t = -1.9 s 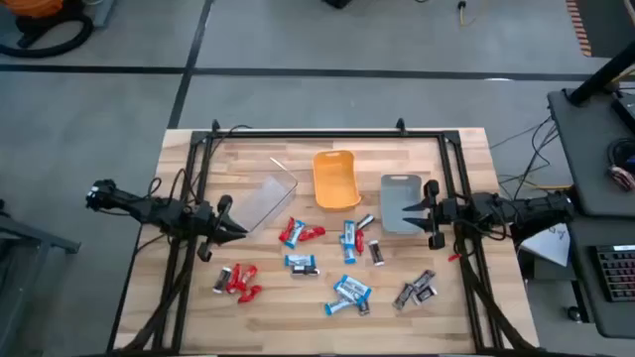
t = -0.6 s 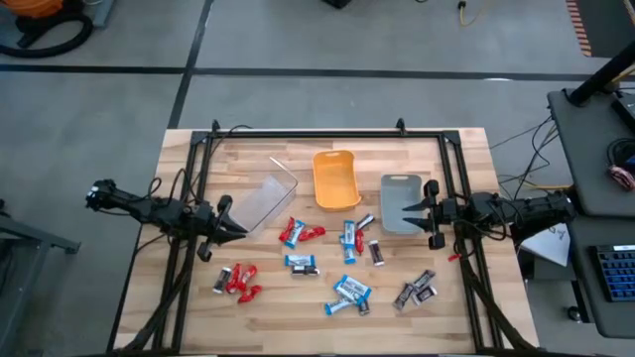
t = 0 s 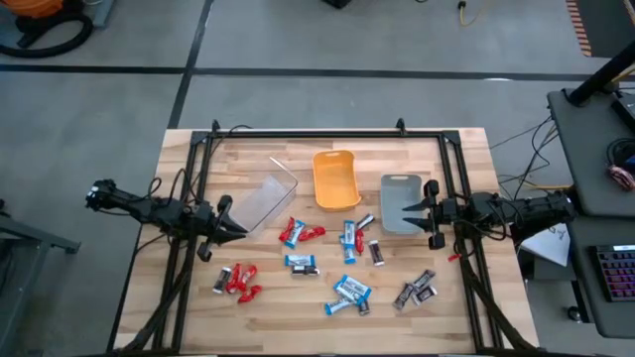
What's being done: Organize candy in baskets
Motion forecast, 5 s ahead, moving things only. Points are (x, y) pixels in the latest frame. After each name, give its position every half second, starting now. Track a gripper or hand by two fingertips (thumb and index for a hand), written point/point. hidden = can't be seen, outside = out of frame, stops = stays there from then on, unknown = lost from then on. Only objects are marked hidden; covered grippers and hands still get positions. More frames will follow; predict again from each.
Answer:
robot's left gripper: (247, 234)/(246, 236) (247, 234)/(246, 236) (247, 234)/(246, 236) (247, 234)/(246, 236) (238, 219)/(237, 221) (239, 212)/(238, 215) (259, 217)/(259, 219) (286, 254)/(286, 256) (302, 267)/(303, 269) (305, 268)/(305, 279) (304, 265)/(304, 277)

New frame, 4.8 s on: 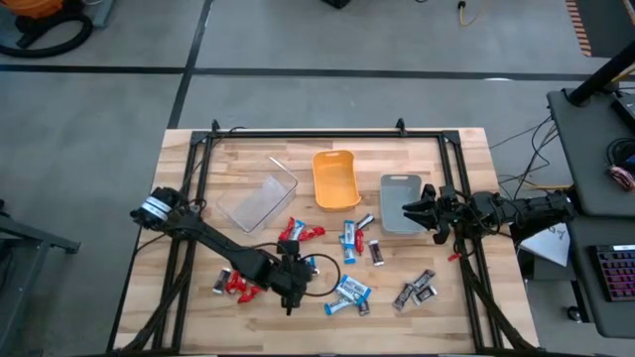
brown and silver candy bar: (306, 271) (306, 271) (305, 268) (300, 256) (283, 225) (263, 188) hidden hidden hidden hidden (259, 210)
robot's left gripper: (304, 265)/(305, 279) (303, 266)/(303, 276) (303, 271)/(303, 271) (303, 271)/(303, 271) (278, 216)/(278, 216) (258, 191)/(258, 191) (254, 198)/(254, 198) (255, 200)/(255, 200) (254, 201)/(255, 201) (254, 199)/(256, 202) (279, 198)/(280, 200)

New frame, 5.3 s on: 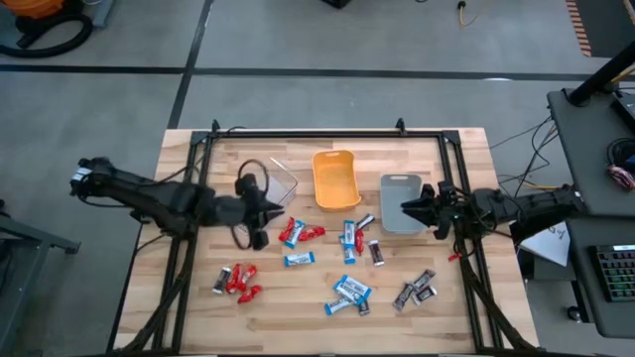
red wrapped candy: (359, 241) (359, 241) (359, 241) (359, 241) (359, 241) hidden hidden hidden hidden (398, 201) (400, 205)
passerby's hand: outside outside outside outside outside outside outside outside outside (65, 62)/(61, 69) (159, 73)/(156, 80)
robot's left gripper: (283, 209)/(284, 211) (283, 240)/(283, 243) (286, 255)/(286, 258) (286, 248)/(287, 251) stops
robot's right gripper: (398, 212)/(397, 208) (383, 217)/(385, 212) (376, 227)/(377, 221) (368, 236)/(367, 229) (366, 250)/(362, 238) (363, 251)/(359, 241) (360, 248)/(359, 246) (355, 245)/(355, 244) (371, 211)/(371, 211) (405, 198)/(405, 198) (404, 197)/(404, 197)

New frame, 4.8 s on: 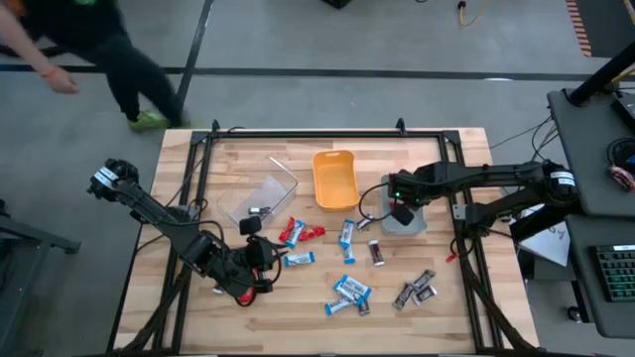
blue and white candy bar: (299, 259) (299, 259) (299, 259) (299, 259) (299, 259) (299, 259) (299, 259) (302, 256) (315, 223) (323, 190) (328, 165)
passerby's hand: (76, 84)/(75, 91) (282, 55)/(278, 64) (389, 56)/(387, 65) (437, 67)/(437, 77) outside outside outside outside outside outside outside
robot's left gripper: (287, 247)/(287, 249) (288, 247)/(288, 250) (289, 250)/(290, 252) (288, 258)/(288, 260) (294, 255)/(296, 264) (297, 252)/(299, 263) (297, 255)/(299, 261) (301, 258)/(301, 260) (318, 222)/(318, 224) (325, 188)/(326, 191) (330, 163)/(331, 165)
robot's right gripper: (408, 198)/(408, 198) (386, 201)/(386, 201) (380, 223)/(381, 223) (380, 238)/(380, 238) stops

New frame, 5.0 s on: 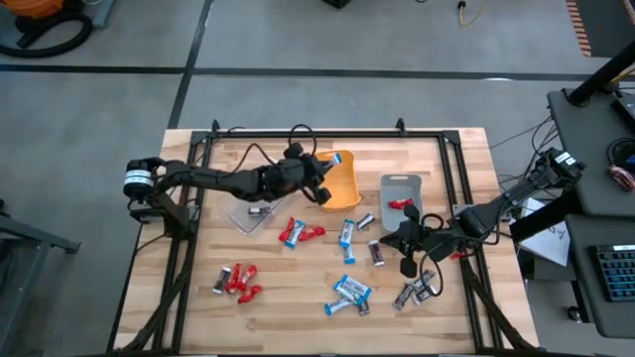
blue and white candy bar: (328, 165) (334, 164) (339, 164) (340, 166) (338, 171) (335, 179) stops
robot's left gripper: (330, 163)/(331, 165) (336, 160)/(338, 162) (339, 162)/(340, 164) (338, 168)/(338, 170) (337, 166)/(338, 170) (334, 171)/(336, 177) (332, 214)/(332, 219) (317, 235)/(317, 240) (310, 229)/(311, 235) stops
robot's right gripper: (380, 241)/(380, 241) (380, 241)/(380, 241) (381, 241)/(381, 241) (382, 241)/(382, 241) (382, 241)/(382, 241) (381, 247)/(381, 247) (386, 274)/(386, 274) (413, 277)/(413, 277) (411, 294)/(410, 293) (409, 299)/(403, 287) (410, 295)/(404, 285)

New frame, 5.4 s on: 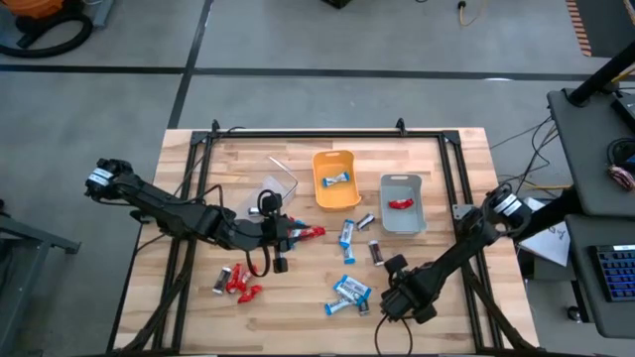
brown and silver candy bar: hidden hidden (355, 237) (343, 216) (343, 216) (343, 216) (341, 214) (316, 204) (275, 188) hidden hidden
robot's left gripper: (309, 228)/(310, 234) (311, 232)/(312, 238) (327, 236)/(328, 242) (330, 220)/(336, 237) (333, 211)/(341, 227) (340, 214)/(343, 222) (340, 215)/(340, 216) (326, 207)/(327, 207) (276, 184)/(276, 185) (261, 177)/(261, 177) (263, 185)/(264, 185)
robot's right gripper: (405, 294)/(403, 290) (387, 279)/(386, 277) (354, 223)/(354, 221) (344, 214)/(345, 213) (344, 214)/(345, 212) (344, 214)/(345, 212) (343, 216)/(346, 211) (340, 218)/(345, 208) (342, 217)/(346, 207) (344, 216)/(347, 207) (347, 220)/(350, 212)

